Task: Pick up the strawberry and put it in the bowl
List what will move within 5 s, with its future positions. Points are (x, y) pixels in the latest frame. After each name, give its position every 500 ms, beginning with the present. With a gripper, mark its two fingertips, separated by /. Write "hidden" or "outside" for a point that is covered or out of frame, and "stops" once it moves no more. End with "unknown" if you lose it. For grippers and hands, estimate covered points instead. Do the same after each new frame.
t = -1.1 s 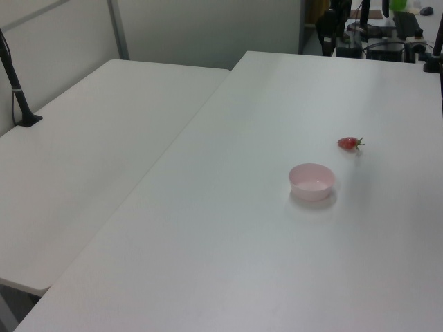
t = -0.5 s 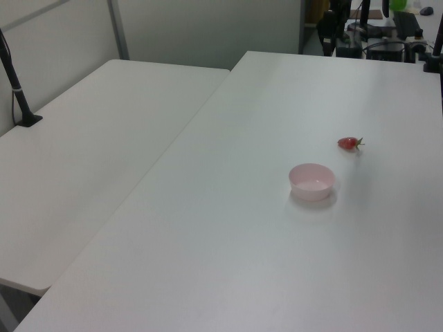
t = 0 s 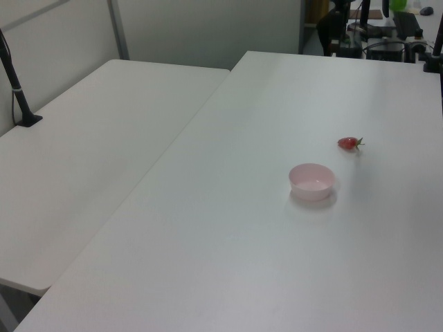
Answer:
red strawberry: (350, 143) (350, 143) (350, 143) (350, 143) (350, 143) (349, 143) (348, 142) (333, 132) (322, 146) (314, 169) (308, 185)
gripper: (340, 40)/(335, 53) (349, 52)/(350, 66) (345, 96)/(344, 112) (353, 114)/(342, 129) (357, 129)/(347, 141) (353, 138)/(342, 149) (349, 141)/(343, 147) (332, 131)/(327, 138) (323, 145)/(318, 153) (315, 167)/(309, 176) (316, 158)/(301, 177)

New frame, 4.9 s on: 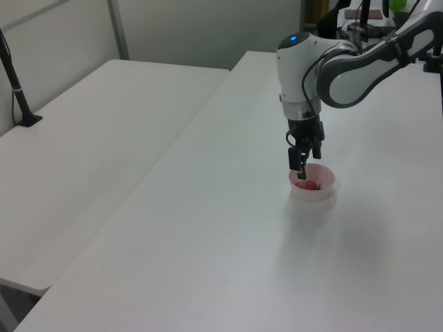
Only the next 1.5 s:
gripper: (316, 161)/(303, 178) (315, 135)/(299, 152) (335, 85)/(316, 102) (345, 54)/(326, 69)

